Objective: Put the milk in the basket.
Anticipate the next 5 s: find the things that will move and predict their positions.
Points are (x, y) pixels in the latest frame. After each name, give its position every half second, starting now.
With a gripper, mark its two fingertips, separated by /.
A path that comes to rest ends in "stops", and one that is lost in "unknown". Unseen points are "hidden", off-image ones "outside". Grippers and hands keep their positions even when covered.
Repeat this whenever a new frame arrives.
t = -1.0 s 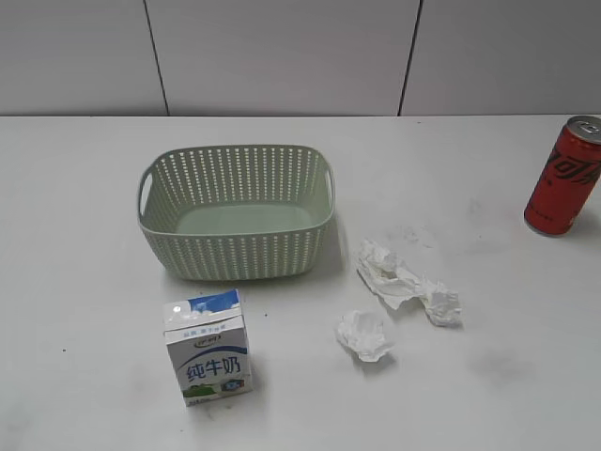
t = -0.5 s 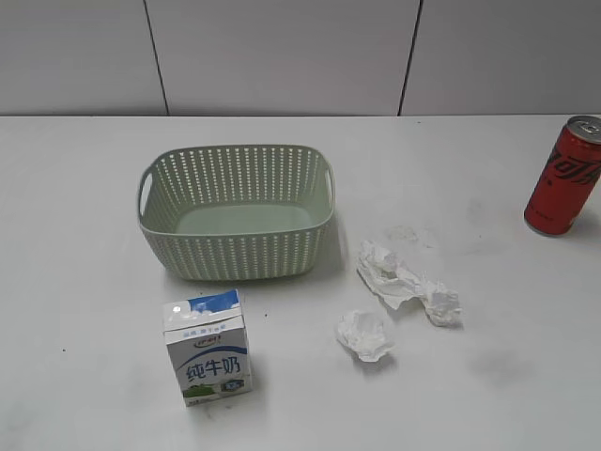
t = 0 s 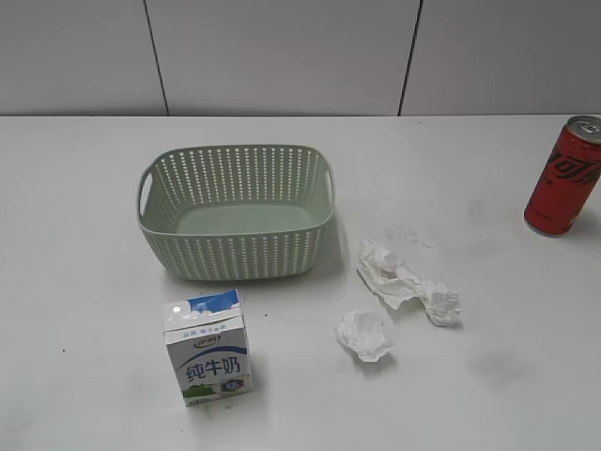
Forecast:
blue and white milk carton: (208, 347) (208, 347) (208, 347) (208, 347) (208, 345) (204, 343) (191, 258) (187, 153) (204, 155) (217, 179) (227, 197)
robot's left gripper: outside outside outside (66, 202)/(83, 267) (185, 283)/(187, 341) (196, 317)/(199, 363) (183, 279)/(186, 312) (158, 106)/(169, 135) (204, 157)/(213, 179) (220, 185)/(236, 211) (156, 101)/(197, 125)

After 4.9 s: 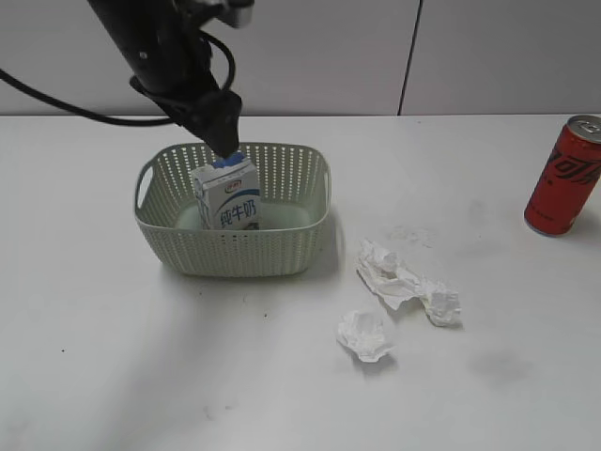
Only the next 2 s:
robot's left gripper: (194, 121)/(228, 152) (19, 92)/(72, 99) outside outside outside

